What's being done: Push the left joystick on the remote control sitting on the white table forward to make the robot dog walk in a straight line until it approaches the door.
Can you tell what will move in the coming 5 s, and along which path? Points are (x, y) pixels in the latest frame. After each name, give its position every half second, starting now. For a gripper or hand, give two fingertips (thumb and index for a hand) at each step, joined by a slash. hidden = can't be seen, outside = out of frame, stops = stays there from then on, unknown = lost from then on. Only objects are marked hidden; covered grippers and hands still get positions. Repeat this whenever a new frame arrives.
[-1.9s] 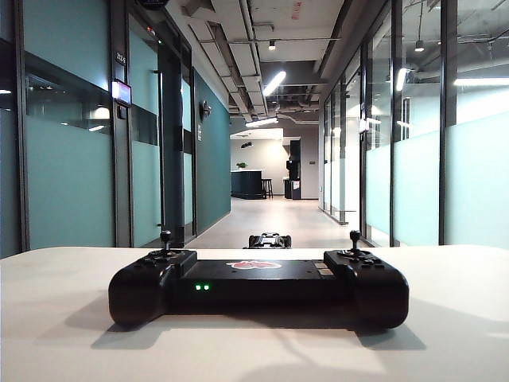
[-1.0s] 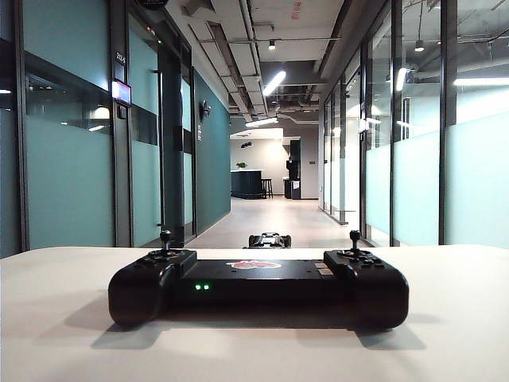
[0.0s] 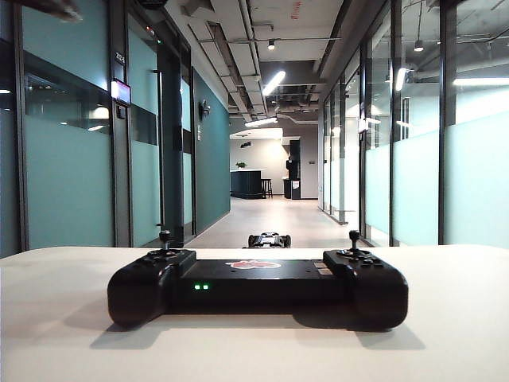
black remote control: (258, 286) (258, 286) (258, 286) (258, 286) (258, 286) (259, 283) (261, 280) (266, 281) (270, 281) stops
robot's left gripper: (78, 16)/(78, 16) (91, 41)/(91, 41) (97, 36)/(97, 36) (100, 34)/(100, 34) (100, 34)/(100, 34) (100, 34)/(100, 34) (123, 75)/(123, 75) (169, 177)/(169, 177) (186, 240)/(186, 240) (192, 253)/(192, 253) (195, 251)/(195, 251)
robot's right gripper: (450, 6)/(451, 6) (376, 136)/(428, 148) (343, 231)/(424, 237) (329, 283)/(412, 285) (329, 302)/(411, 303) (349, 310)/(395, 310) (350, 307)/(399, 309) (356, 307)/(405, 308) stops

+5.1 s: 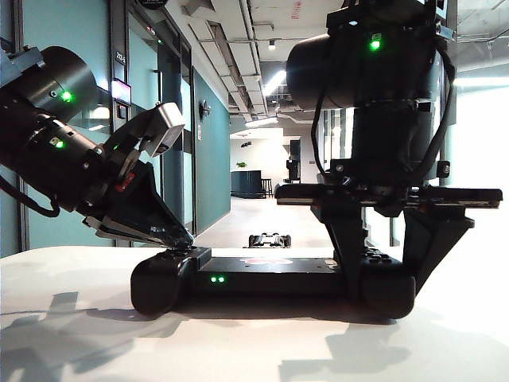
four-legged robot dog: (270, 242) (270, 239) (270, 235) (274, 229) (278, 224) (283, 220) (286, 216) stops
robot's left gripper: (196, 249)/(196, 249) (199, 244)/(199, 244) (201, 245)/(201, 245) (201, 245)/(201, 245) (201, 245)/(201, 245) (201, 245)/(201, 245) (188, 202)/(188, 202) (39, 3)/(39, 3) outside outside outside
robot's right gripper: (356, 306)/(405, 307) (356, 306)/(405, 307) (356, 306)/(404, 307) (356, 306)/(404, 307) (356, 306)/(404, 307) (356, 306)/(404, 307) (357, 306)/(405, 306) (344, 308)/(423, 303) (386, 132)/(401, 134) (420, 8)/(421, 8) (449, 27)/(450, 27)

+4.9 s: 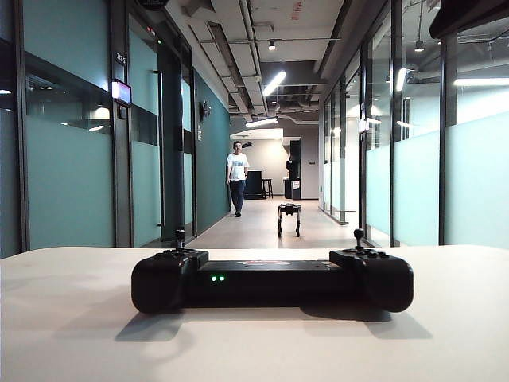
hand on the left: (229, 182)/(227, 185) (226, 183)/(224, 185) (222, 183)/(221, 185) (218, 185)/(216, 188) (212, 184)/(210, 187) (208, 187)/(205, 190) (199, 189)/(197, 194) (180, 187)/(177, 192) (158, 190)/(154, 196) (97, 197)/(90, 207) (51, 201)/(42, 214)
hand on the right: (244, 177)/(244, 180) (242, 177)/(242, 179) (240, 177)/(240, 180) (238, 177)/(238, 180) (234, 175)/(234, 179) (231, 178)/(230, 182) (224, 177)/(224, 181) (218, 177)/(218, 182) (203, 178)/(200, 185) (165, 179)/(161, 187) (117, 180)/(113, 191)
robot's right gripper: (447, 23)/(448, 23) (449, 31)/(450, 31) (449, 31)/(450, 31) (449, 31)/(450, 31) (449, 31)/(450, 31) (449, 31)/(450, 31) (449, 31)/(450, 31) (451, 29)/(453, 29) outside outside outside

